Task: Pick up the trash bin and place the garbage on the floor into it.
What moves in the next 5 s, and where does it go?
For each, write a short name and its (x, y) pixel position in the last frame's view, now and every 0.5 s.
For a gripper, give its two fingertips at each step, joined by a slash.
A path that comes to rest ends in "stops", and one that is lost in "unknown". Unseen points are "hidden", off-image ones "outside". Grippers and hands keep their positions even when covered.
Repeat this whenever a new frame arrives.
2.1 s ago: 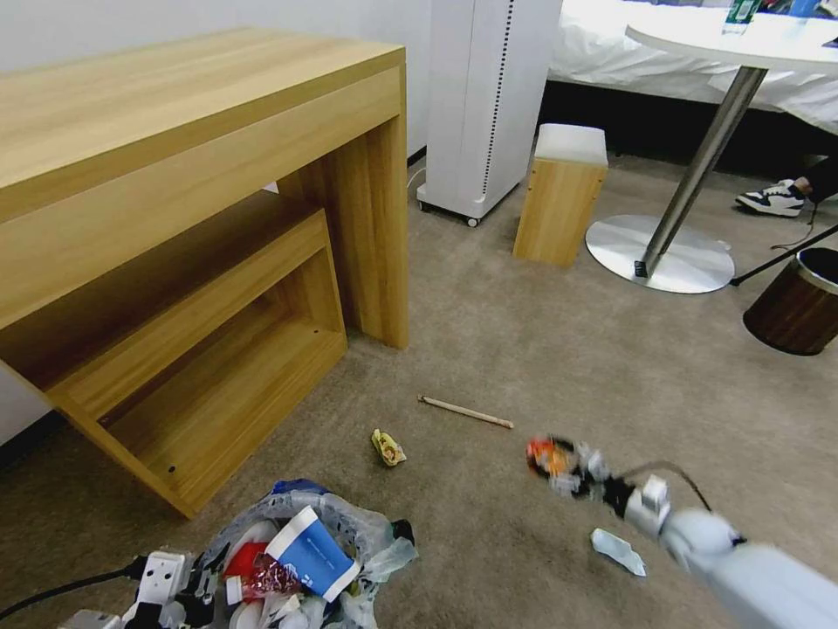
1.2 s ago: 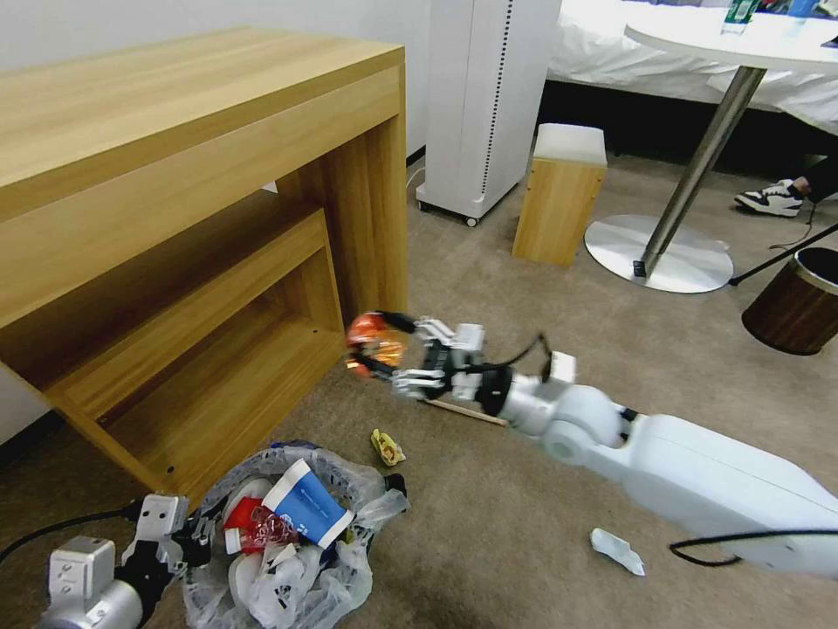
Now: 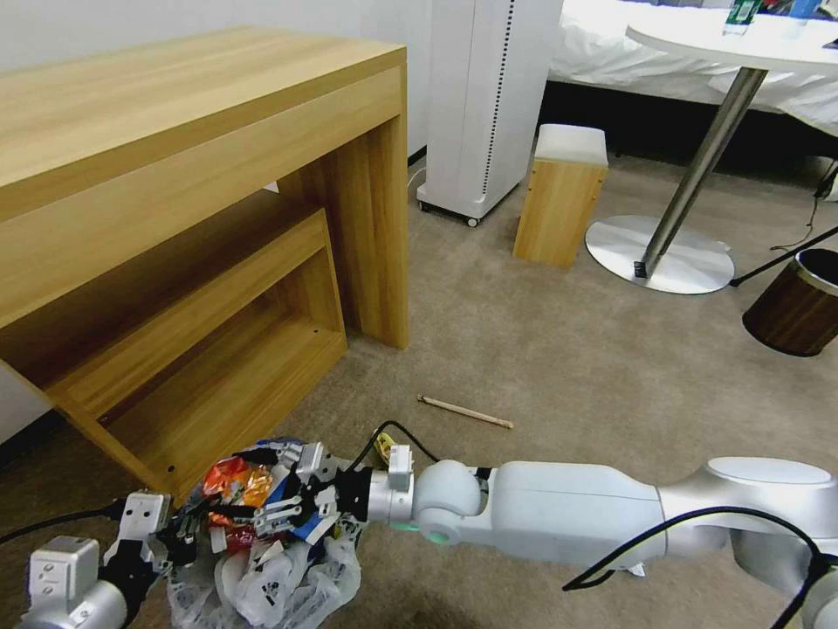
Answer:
trash bin with plastic liner: (270, 536) (268, 537) (266, 535) (268, 534) (275, 532) (266, 534) (244, 536) (220, 539) (230, 547) (236, 558) (246, 563)
orange snack wrapper: (237, 487) (237, 505) (241, 531) (249, 531) (256, 528) (246, 532) (224, 535) (199, 537) (209, 548) (216, 560) (225, 566)
yellow snack wrapper: (388, 448) (388, 448) (388, 448) (388, 448) (388, 448) (388, 448) (388, 448) (388, 448) (388, 448) (391, 448) (405, 449)
robot's left gripper: (208, 502)/(209, 503) (207, 505)/(207, 505) (204, 502)/(204, 502) (203, 500)/(203, 500) (213, 495)/(213, 495) (200, 504)/(200, 504) (160, 510)/(161, 510) (142, 518)/(142, 518) (156, 525)/(156, 525) (160, 537)/(160, 537) (171, 544)/(171, 544)
robot's right gripper: (235, 462)/(213, 512) (239, 474)/(218, 526) (243, 444)/(216, 516) (359, 281)/(321, 327) (562, 278)/(510, 294) (652, 325)/(591, 332) (656, 360)/(597, 368) (647, 349)/(588, 356) (643, 345)/(584, 354) (630, 350)/(572, 360) (617, 358)/(561, 370)

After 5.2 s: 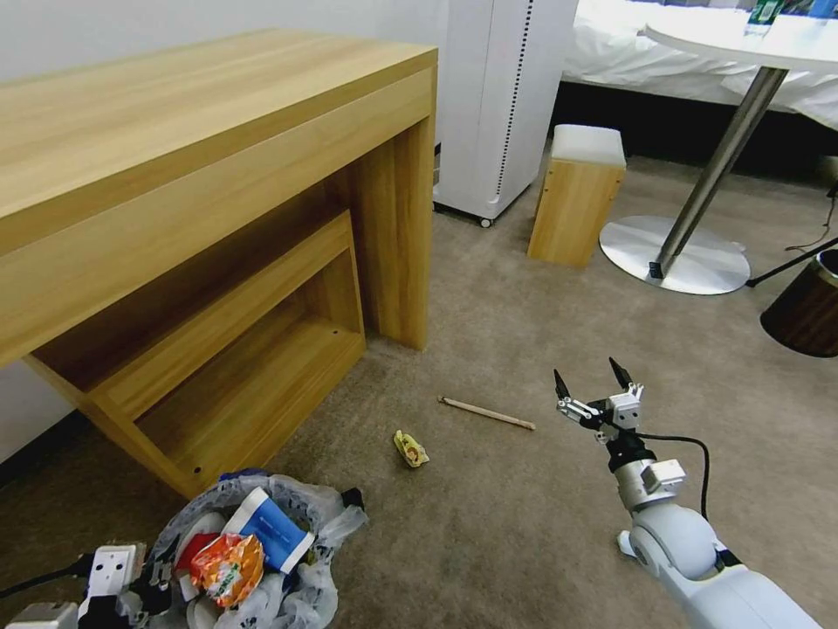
trash bin with plastic liner: (250, 565) (256, 568) (266, 573) (276, 578) (276, 582) (276, 587) (279, 593) stops
orange snack wrapper: (228, 569) (232, 572) (242, 578) (252, 584) (252, 589) (253, 594) (255, 600) stops
yellow snack wrapper: (411, 449) (414, 448) (428, 448) (443, 448) (450, 448) (457, 448) (457, 448) (457, 450) (457, 459) (460, 473) (460, 473)
robot's left gripper: (175, 543)/(175, 543) (175, 548)/(176, 548) (200, 542)/(200, 542) (200, 556)/(200, 556) (202, 559)/(202, 559) (203, 564)/(204, 564) (205, 572)/(206, 572) (206, 571)/(206, 571) (204, 572)/(205, 572) (205, 569)/(206, 569) (219, 565)/(219, 565)
robot's right gripper: (612, 360)/(556, 372) (598, 358)/(545, 372) (590, 360)/(538, 375) (591, 360)/(538, 376) (589, 363)/(537, 379) (591, 357)/(537, 372) (589, 366)/(535, 382) (587, 365)/(533, 382) (578, 365)/(526, 383) (584, 355)/(530, 373) (603, 328)/(546, 346)

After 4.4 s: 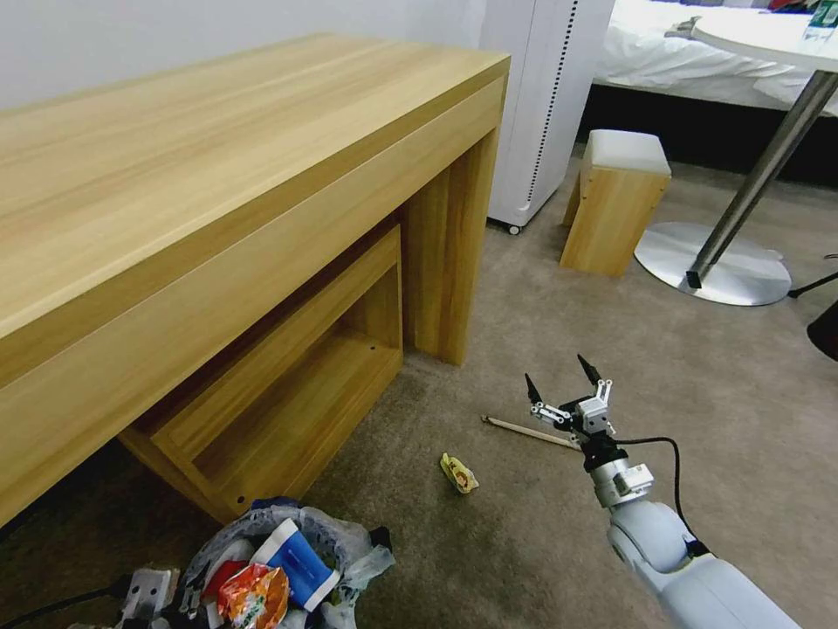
trash bin with plastic liner: (278, 592) (283, 593) (288, 595) (296, 597) (295, 601) (286, 605) (275, 612) (272, 613) (276, 609) (270, 573) (268, 559)
orange snack wrapper: (253, 600) (258, 601) (263, 603) (268, 605) (266, 611) (258, 616) (249, 622) (245, 624) (251, 622) (244, 586) (243, 571)
robot's left gripper: (205, 569)/(205, 569) (218, 564)/(219, 564) (216, 572)/(216, 572) (219, 574)/(219, 574) (216, 583)/(217, 583) (204, 597)/(204, 597) (194, 606)/(194, 606) (192, 611)/(192, 611) (198, 616)/(198, 616) (193, 561)/(193, 561) (188, 564)/(189, 564)
robot's right gripper: (581, 357)/(528, 375) (599, 338)/(543, 356) (634, 283)/(569, 300) (613, 318)/(561, 334) (575, 352)/(530, 367) (499, 394)/(465, 419) (497, 413)/(464, 440) (483, 430)/(450, 451) (471, 452)/(439, 473) (473, 458)/(443, 484) (473, 456)/(442, 481)

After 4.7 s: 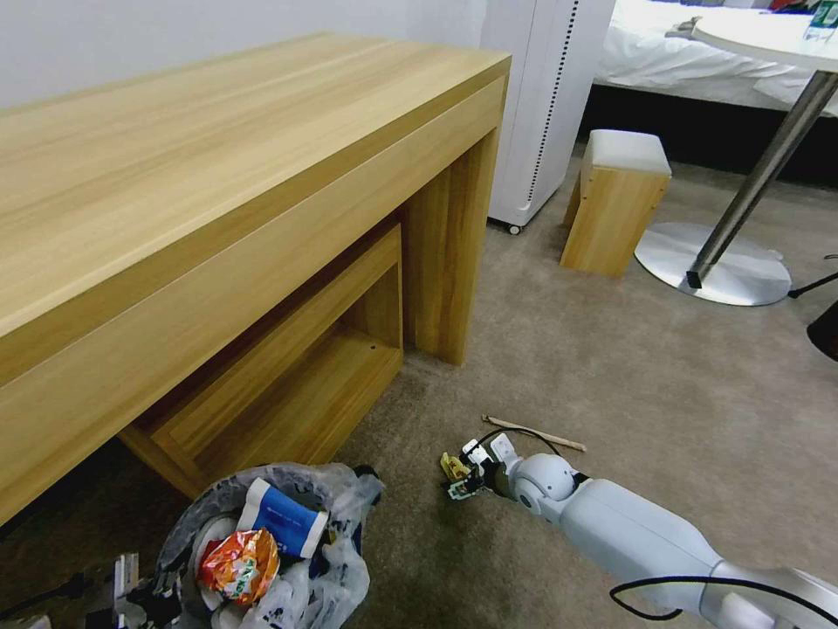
trash bin with plastic liner: (264, 554) (270, 563) (276, 571) (282, 580) (289, 589) (293, 595) (293, 594) (292, 588) (291, 583) (284, 578) (279, 578)
orange snack wrapper: (240, 566) (245, 574) (251, 582) (257, 591) (264, 599) (269, 605) (268, 604) (266, 600) (264, 595) (261, 588) (254, 588)
yellow snack wrapper: (460, 473) (460, 473) (460, 473) (459, 473) (459, 473) (460, 471) (461, 460) (454, 432) (448, 404) (342, 356) (245, 430)
robot's left gripper: (190, 556)/(190, 556) (194, 571)/(194, 571) (205, 574)/(205, 574) (208, 577)/(208, 577) (213, 587)/(213, 586) (216, 594)/(217, 594) (216, 594)/(216, 594) (217, 589)/(217, 589) (213, 582)/(214, 582) (211, 569)/(212, 569) (205, 571)/(206, 571)
robot's right gripper: (473, 458)/(443, 484) (478, 454)/(446, 478) (471, 455)/(440, 478) (458, 462)/(426, 485) (478, 462)/(446, 484) (479, 466)/(455, 483) (464, 465)/(457, 470) (467, 460)/(467, 461) (461, 437)/(461, 437) (331, 367)/(330, 367) (241, 451)/(241, 452)

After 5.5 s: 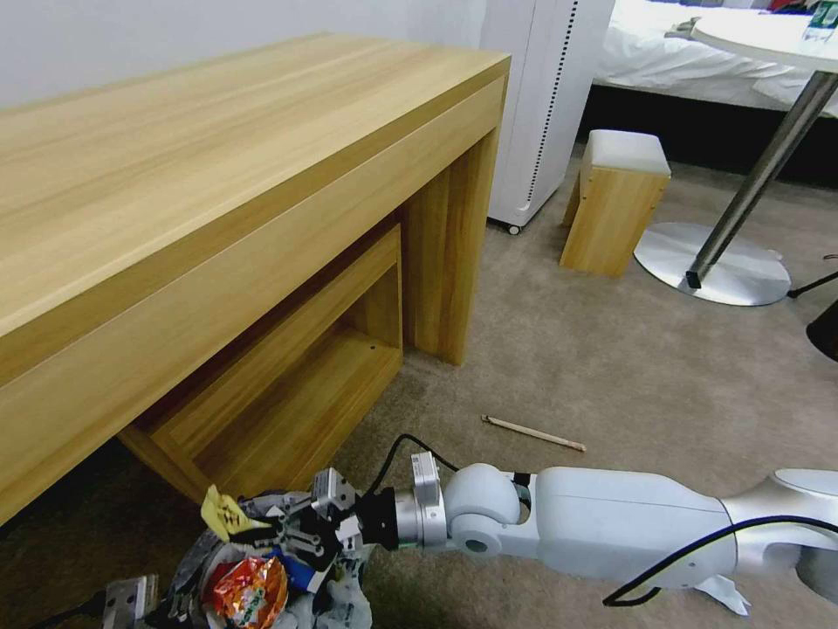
trash bin with plastic liner: (274, 581) (276, 585) (278, 589) (280, 589) (286, 595) (289, 600) (289, 600) (290, 600) stops
orange snack wrapper: (250, 592) (252, 598) (254, 604) (255, 604) (260, 609) (264, 615) (264, 615) (266, 615) stops
yellow snack wrapper: (232, 518) (237, 551) (243, 585) (252, 586) (262, 585) (266, 591) (266, 592) (267, 592) stops
robot's left gripper: (199, 577)/(199, 577) (201, 582)/(202, 582) (201, 586)/(201, 586) (199, 582)/(200, 582) (210, 584)/(210, 584) (209, 596)/(209, 596) (209, 596)/(210, 596) (215, 597)/(215, 597) (218, 599)/(218, 599) stops
robot's right gripper: (233, 541)/(233, 541) (242, 535)/(236, 573) (253, 494)/(238, 575) (293, 398)/(267, 465) (437, 344)/(401, 381) (500, 338)/(457, 363) (501, 339)/(458, 364) (486, 322)/(443, 351) (474, 327)/(430, 361) (517, 295)/(469, 321) (504, 312)/(458, 338)

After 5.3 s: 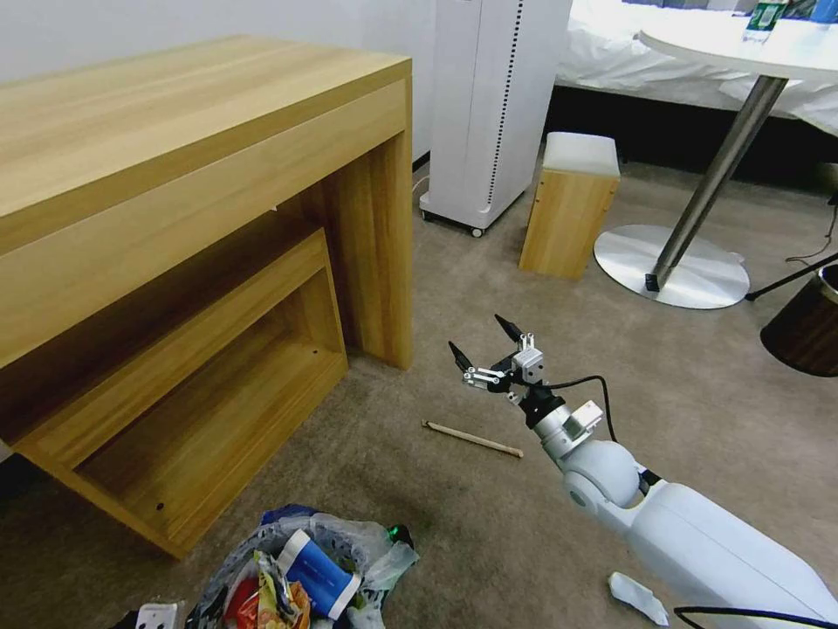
trash bin with plastic liner: (296, 598) (289, 596) (292, 598) (292, 599) (295, 599) (299, 599) (297, 599) (285, 603) (276, 607) (272, 609) (270, 611)
orange snack wrapper: (272, 613) (267, 611) (268, 612) (270, 613) (273, 613) (274, 614) (273, 615) (261, 619) (252, 623) (247, 625) (245, 626)
yellow snack wrapper: (274, 592) (267, 591) (270, 594) (270, 595) (273, 596) (273, 596) (271, 598) (256, 604) (245, 609) (241, 612) (238, 615)
robot's left gripper: (225, 599)/(225, 599) (218, 596)/(218, 596) (219, 598)/(219, 598) (220, 600)/(220, 600) (223, 605)/(223, 605) (226, 608)/(226, 608) (224, 613)/(225, 613) (210, 621)/(211, 621) (200, 623)/(201, 623) (196, 627)/(196, 627) outside
robot's right gripper: (496, 317)/(450, 344) (490, 314)/(445, 342) (489, 312)/(443, 339) (529, 306)/(478, 331) (541, 330)/(494, 353) (600, 302)/(552, 328) (625, 326)/(595, 366) (625, 497)/(590, 533) (625, 517)/(596, 562) (615, 513)/(591, 562) (623, 557)/(597, 606)

